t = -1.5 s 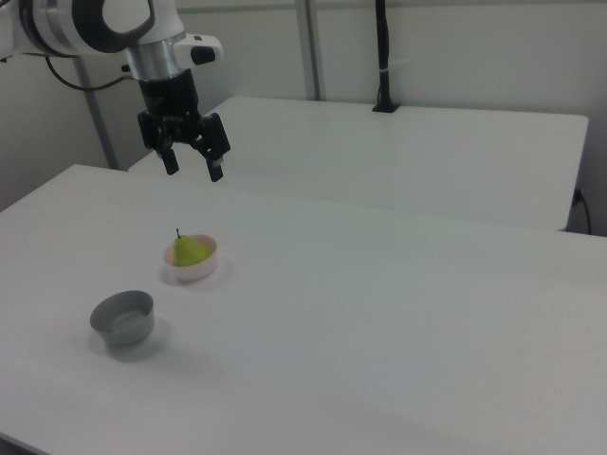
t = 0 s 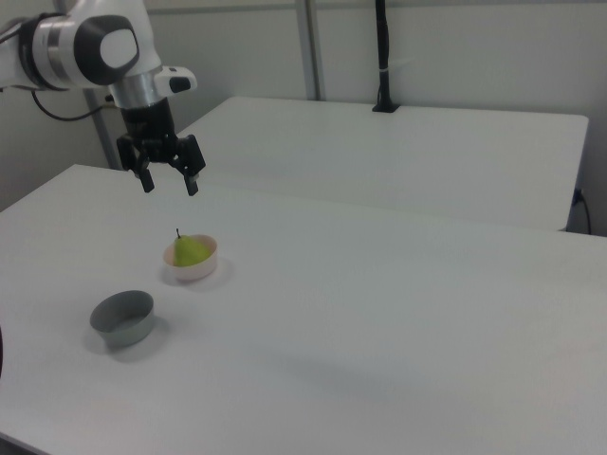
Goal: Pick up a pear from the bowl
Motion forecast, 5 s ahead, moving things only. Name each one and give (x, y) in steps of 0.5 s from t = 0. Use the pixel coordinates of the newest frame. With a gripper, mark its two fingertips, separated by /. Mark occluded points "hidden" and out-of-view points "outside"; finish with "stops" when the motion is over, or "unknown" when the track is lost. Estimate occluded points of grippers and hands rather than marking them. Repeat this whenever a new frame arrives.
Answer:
green pear: (191, 253) (191, 253) (191, 253) (191, 253) (191, 253) (191, 253) (191, 253) (191, 251) (193, 246) (200, 234) (208, 222)
gripper: (193, 194)/(153, 191) (191, 215)/(153, 212) (194, 230)/(159, 227) (202, 243)/(167, 239) (202, 251)/(170, 248) (205, 256)/(173, 254) (205, 256)/(177, 254) (204, 255)/(178, 253) (205, 248)/(179, 247) (203, 233)/(176, 231) (217, 221)/(190, 219)

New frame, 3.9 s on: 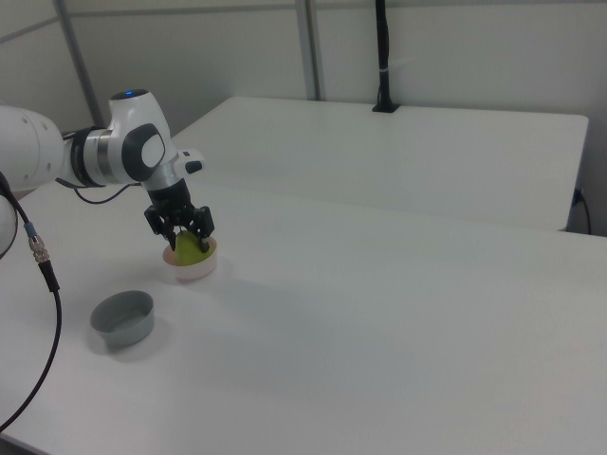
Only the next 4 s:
green pear: (192, 249) (199, 237) (206, 225) (223, 228) (247, 242) (271, 256) (283, 263) stops
gripper: (205, 251)/(178, 250) (204, 238)/(177, 236) (211, 223)/(184, 221) (250, 222)/(222, 220) (280, 234)/(251, 231) (290, 254)/(262, 251) (299, 266)/(271, 263) (303, 263)/(267, 259) (294, 229)/(257, 226)

